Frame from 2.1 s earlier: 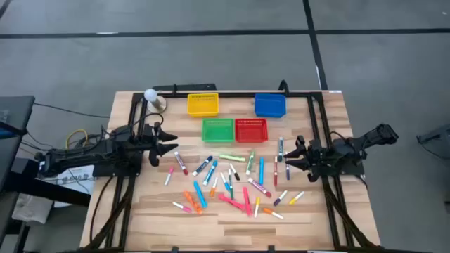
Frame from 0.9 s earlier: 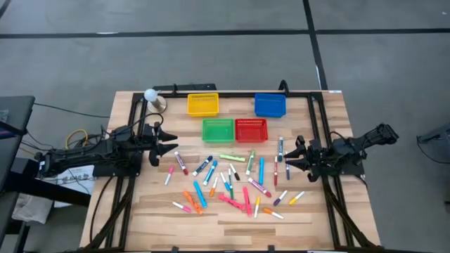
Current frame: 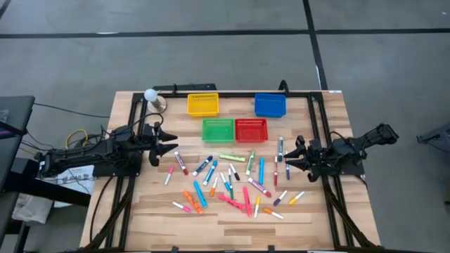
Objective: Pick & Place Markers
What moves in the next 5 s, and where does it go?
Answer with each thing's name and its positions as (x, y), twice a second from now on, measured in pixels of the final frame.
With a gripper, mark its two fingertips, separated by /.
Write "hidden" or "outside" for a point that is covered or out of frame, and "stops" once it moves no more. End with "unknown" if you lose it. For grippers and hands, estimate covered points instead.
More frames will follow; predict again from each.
robot's right gripper: (285, 162)/(283, 157) (285, 162)/(283, 157) (294, 159)/(290, 155) (290, 176)/(288, 171) (294, 189)/(292, 184) (296, 194)/(293, 187) (301, 199)/(297, 190) (302, 197)/(298, 188) (300, 195)/(296, 187) stops

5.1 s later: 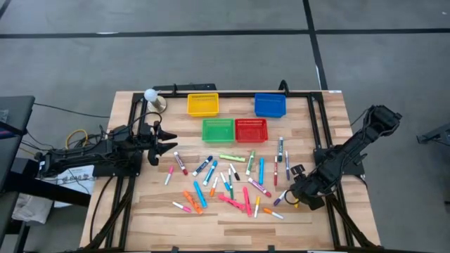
white marker with yellow cap: (298, 199) (295, 200) (281, 204) stops
robot's right gripper: (299, 194)/(295, 187) (298, 195)/(295, 188) (293, 196)/(289, 191) (286, 197)/(282, 191) (282, 197)/(279, 190) (281, 196)/(279, 191) (280, 193)/(279, 192) (280, 191)/(280, 190) (271, 164)/(271, 163) (276, 114)/(276, 113) (276, 88)/(276, 86)

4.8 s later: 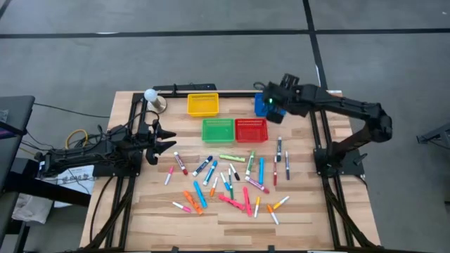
white marker with purple cap: hidden (276, 80) hidden hidden hidden hidden hidden (267, 110) stops
robot's right gripper: (275, 95)/(276, 94) (279, 84)/(279, 83) (273, 95)/(273, 93) (273, 105)/(274, 104) (271, 105)/(272, 103) (271, 107)/(272, 105) (271, 108)/(272, 106) (271, 110)/(272, 107) (274, 108)/(275, 104) (273, 121)/(274, 117) (284, 166)/(284, 161)

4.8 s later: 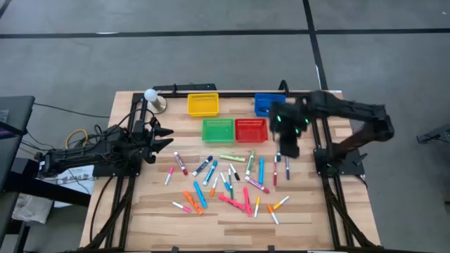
robot's right gripper: (281, 146)/(281, 142) (289, 185)/(288, 180) (285, 199)/(284, 195) (287, 203)/(285, 199) (284, 202)/(281, 198) (283, 202)/(281, 198) (283, 202)/(281, 198) (283, 202)/(281, 199) (283, 200)/(282, 198) (292, 194)/(292, 192) (297, 171)/(297, 169)

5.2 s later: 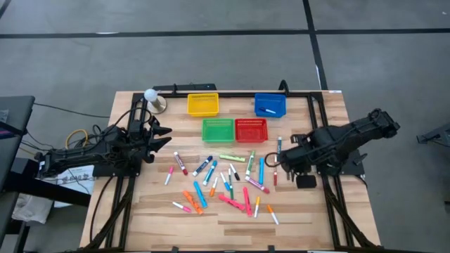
white marker with yellow cap: hidden hidden hidden hidden (270, 96) (268, 97) (267, 100) (268, 104) (267, 107) (268, 104) (268, 103)
robot's right gripper: (295, 167)/(295, 165) (288, 137)/(288, 135) (286, 110)/(286, 109) (275, 102)/(275, 100) (272, 98)/(272, 96) (270, 100)/(271, 98) (270, 105)/(271, 104) (269, 108)/(270, 107) (269, 108)/(269, 107) (268, 109)/(269, 105) (272, 114)/(273, 110)

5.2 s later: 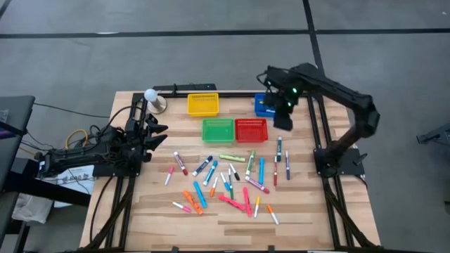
robot's right gripper: (275, 127)/(274, 123) (286, 163)/(285, 157) (280, 191)/(281, 185) (275, 211)/(278, 205) (261, 217)/(265, 213) (258, 210)/(263, 207) (265, 212)/(270, 210) (272, 216)/(276, 214) (271, 217)/(276, 215) (273, 215)/(274, 214) (277, 215)/(278, 215)

